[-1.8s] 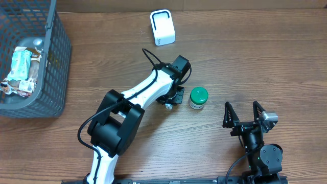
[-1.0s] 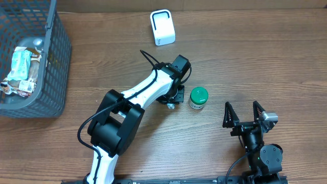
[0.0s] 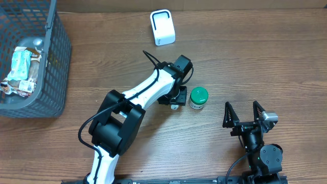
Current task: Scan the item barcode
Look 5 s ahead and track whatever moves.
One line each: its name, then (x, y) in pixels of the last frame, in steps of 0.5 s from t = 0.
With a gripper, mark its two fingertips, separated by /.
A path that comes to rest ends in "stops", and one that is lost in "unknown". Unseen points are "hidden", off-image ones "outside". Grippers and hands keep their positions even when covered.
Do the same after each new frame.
robot's left gripper: (168, 102)/(180, 103) (168, 71)/(181, 72) (135, 35)/(150, 34) (78, 1)/outside (15, 18)/(34, 4) (11, 39)/(27, 25) (18, 47)/(33, 32) (25, 52)/(41, 37) (31, 53)/(47, 38) (43, 58)/(52, 50) (37, 56)/(45, 50)

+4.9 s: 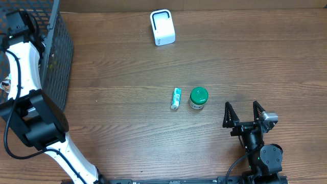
yellow bottle with silver cap: (44, 55) (35, 31) (48, 16) (96, 30) (139, 46) (181, 61) (184, 62) (187, 63) (185, 65) stops
robot's left gripper: (40, 59)/(48, 52) outside/(8, 18) (33, 19)/(45, 12) (110, 29)/(122, 27) (163, 48)/(174, 48) (174, 57)/(184, 56) (177, 57)/(188, 56) (180, 57)/(191, 58) (177, 61)/(191, 62) (177, 48)/(199, 50) (132, 11)/(164, 15)

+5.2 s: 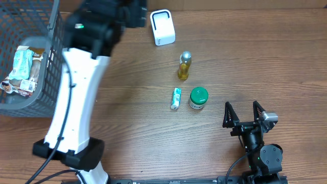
beige and brown snack pouch: (24, 72) (24, 72) (24, 72) (24, 72) (24, 72) (24, 72) (24, 72) (24, 72) (24, 70) (28, 65) (46, 50)
robot's left gripper: (99, 6)/(133, 7) (25, 14)/(61, 6) outside/(23, 16) outside/(26, 33) (4, 65)/(33, 58) (13, 67)/(40, 63) (21, 66)/(47, 67) (21, 70)/(47, 72) (28, 72)/(34, 72) (16, 58)/(19, 58) outside

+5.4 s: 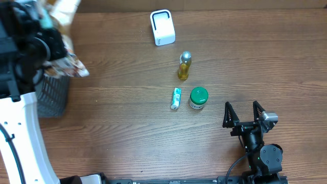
beige and brown snack pouch: (60, 38) (107, 70) (134, 90) (140, 97) stops
flat teal wipes packet: (45, 30) (99, 64) hidden hidden hidden (137, 93) (137, 93) (138, 93) (139, 93) (137, 86) (111, 88)
robot's left gripper: (59, 44)/(64, 43) (115, 71)/(119, 70) (131, 91)/(135, 91) (136, 96)/(142, 96) (131, 94)/(150, 93) (125, 91)/(139, 88) (124, 93)/(137, 90) (126, 96)/(139, 93) (131, 96)/(139, 95) (134, 90)/(134, 90) (104, 90)/(104, 90)

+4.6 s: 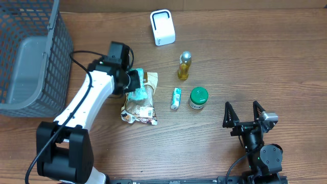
flat teal wipes packet: (136, 84) (105, 89) (110, 103) (115, 98) (109, 96) (108, 97) (108, 98) (105, 103) (100, 110) stops
robot's left gripper: (132, 86)/(132, 86) (101, 92)/(101, 92) (109, 107)/(109, 107) (110, 101)/(111, 100) (102, 100)/(105, 98) (96, 95)/(105, 92) (105, 81)/(105, 81) (102, 91)/(102, 91) (93, 117)/(93, 117) (100, 113)/(100, 113) (105, 112)/(105, 112)

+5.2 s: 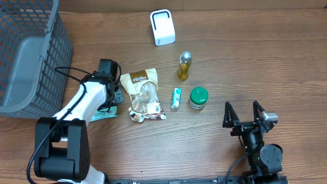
flat teal wipes packet: (101, 111) (101, 111) (101, 110) hidden (106, 96) (106, 95) stops
robot's left gripper: (110, 102)/(110, 102) (116, 94)/(116, 94) (106, 116)/(106, 116) (112, 100)/(113, 100) (113, 84)/(113, 84) (101, 96)/(101, 96) (108, 101)/(108, 101) (106, 87)/(106, 87) (97, 92)/(97, 92) (103, 99)/(103, 99) (103, 89)/(103, 89)

